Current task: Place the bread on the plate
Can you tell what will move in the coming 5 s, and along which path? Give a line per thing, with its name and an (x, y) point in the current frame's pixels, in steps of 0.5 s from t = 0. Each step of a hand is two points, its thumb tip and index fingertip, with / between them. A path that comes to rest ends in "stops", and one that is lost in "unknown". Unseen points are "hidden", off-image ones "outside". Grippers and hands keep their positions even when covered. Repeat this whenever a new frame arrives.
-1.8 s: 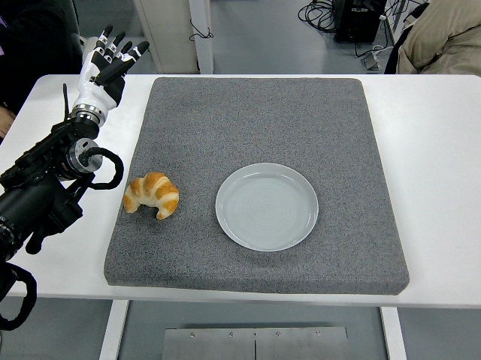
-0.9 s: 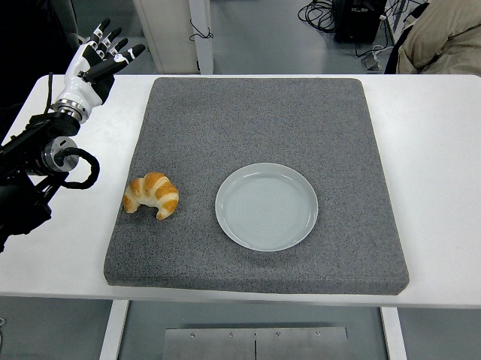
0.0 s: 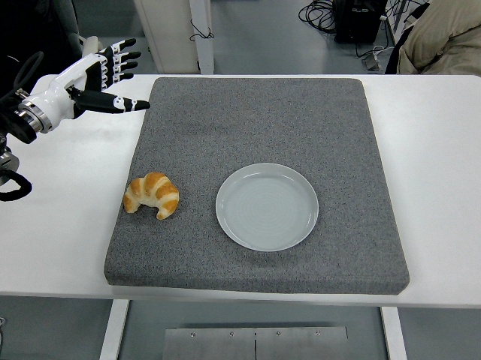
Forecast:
croissant: (152, 194) (152, 194) (152, 194) (152, 194) (152, 194) (152, 194) (152, 194) (152, 195) (152, 195) (154, 176) (168, 140)
white and black robot hand: (149, 105)/(135, 40) (142, 144)/(150, 73) (138, 174)/(163, 102) (138, 190)/(170, 122) (141, 205)/(177, 141) (146, 209)/(180, 146) (154, 210)/(183, 152) (158, 210)/(184, 165) (158, 209)/(181, 182) (160, 189)/(180, 169) (174, 153)/(195, 132)

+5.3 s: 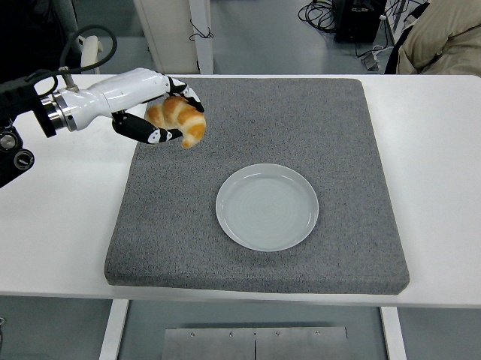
croissant: (176, 120) (231, 146) (253, 178) (256, 199) (259, 202) (259, 206) stops
white and black robot hand: (182, 133)/(204, 111) (235, 158)/(259, 140) (257, 188)/(282, 173) (259, 208)/(284, 195) (262, 211)/(287, 198) (264, 216)/(287, 203) (262, 221)/(295, 194) (253, 223)/(301, 166) (248, 169)/(273, 92) (227, 120)/(221, 43) (201, 82)/(168, 22)

